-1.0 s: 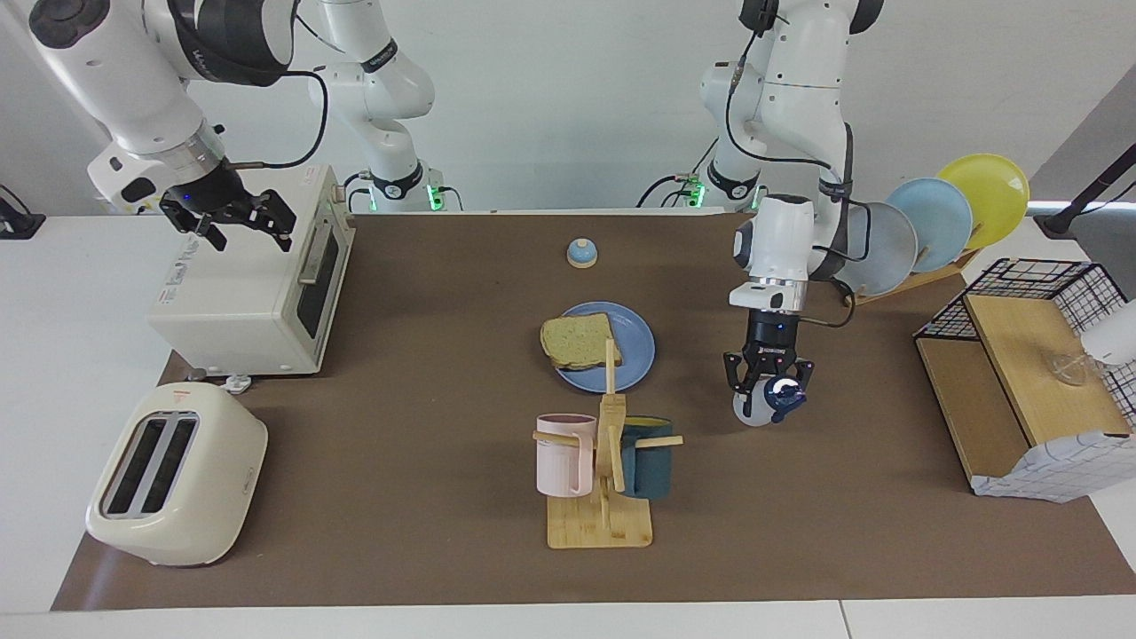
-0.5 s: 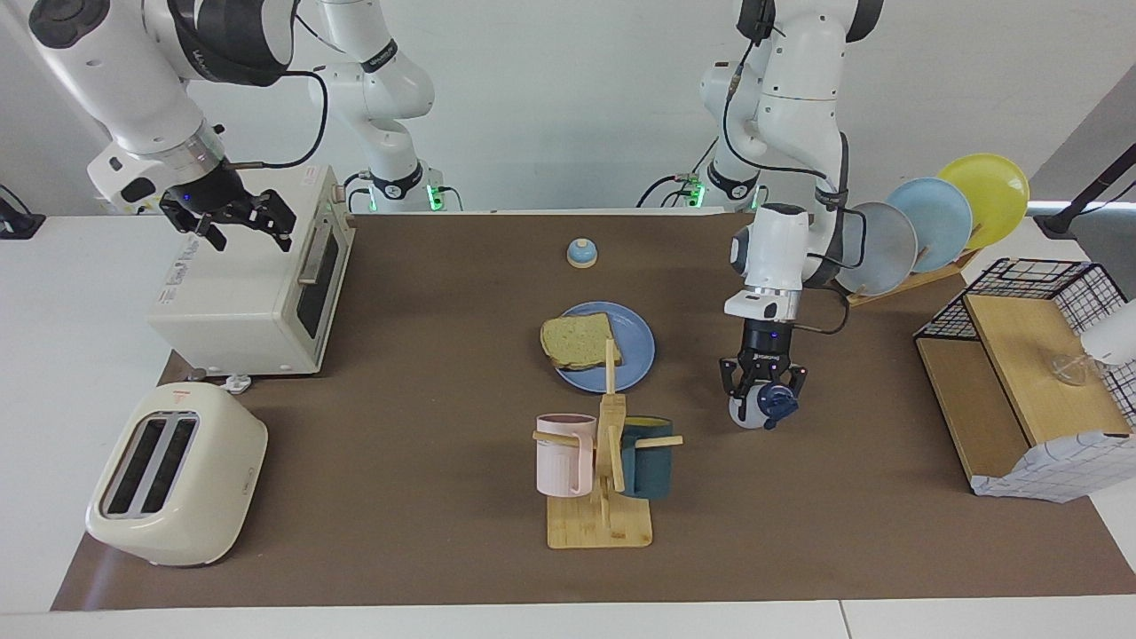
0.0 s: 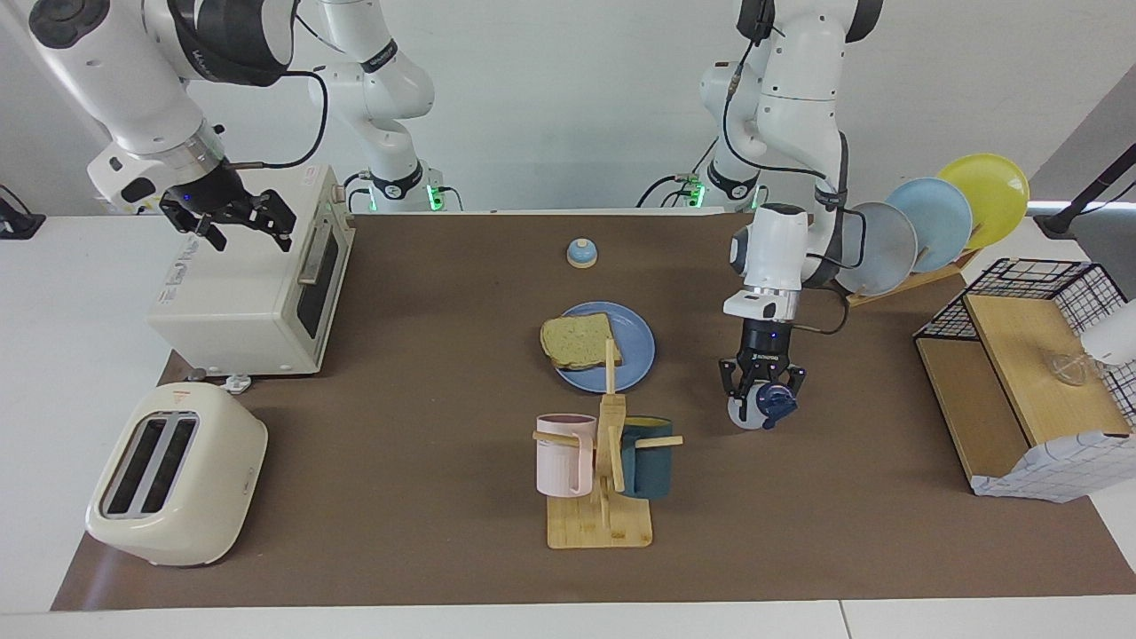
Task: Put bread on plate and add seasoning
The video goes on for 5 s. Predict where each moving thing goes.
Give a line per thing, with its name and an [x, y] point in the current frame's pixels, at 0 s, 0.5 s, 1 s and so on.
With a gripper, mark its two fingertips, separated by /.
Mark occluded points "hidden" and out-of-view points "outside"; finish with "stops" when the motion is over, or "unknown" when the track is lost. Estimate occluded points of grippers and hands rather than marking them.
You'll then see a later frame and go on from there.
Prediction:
robot's left gripper: [746, 422]/[768, 424] [744, 421]/[767, 423] [733, 414]/[773, 417] [732, 411]/[774, 415] [731, 398]/[781, 403] [733, 370]/[782, 375] [675, 333]/[723, 344] [644, 316]/[690, 331] [649, 309]/[702, 323] [696, 293]/[753, 302] [805, 281]/[866, 288]

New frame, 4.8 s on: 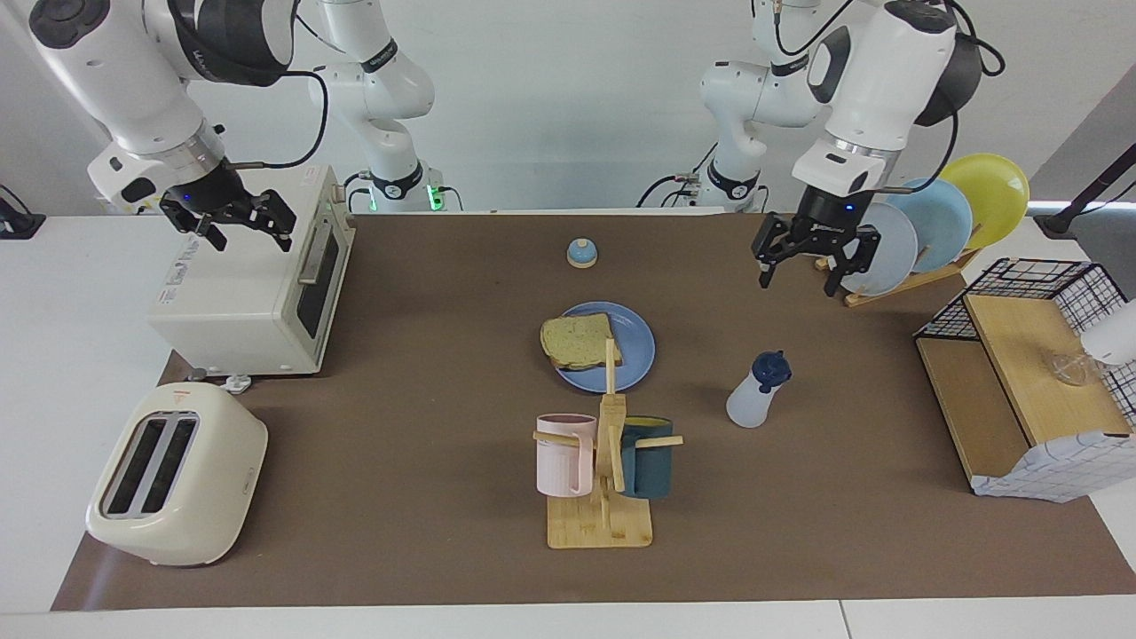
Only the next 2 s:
robot's left gripper: [773, 284]/[833, 291] [836, 279]/[895, 283] [851, 245]/[911, 249] [848, 223]/[912, 227] [843, 233]/[905, 237]

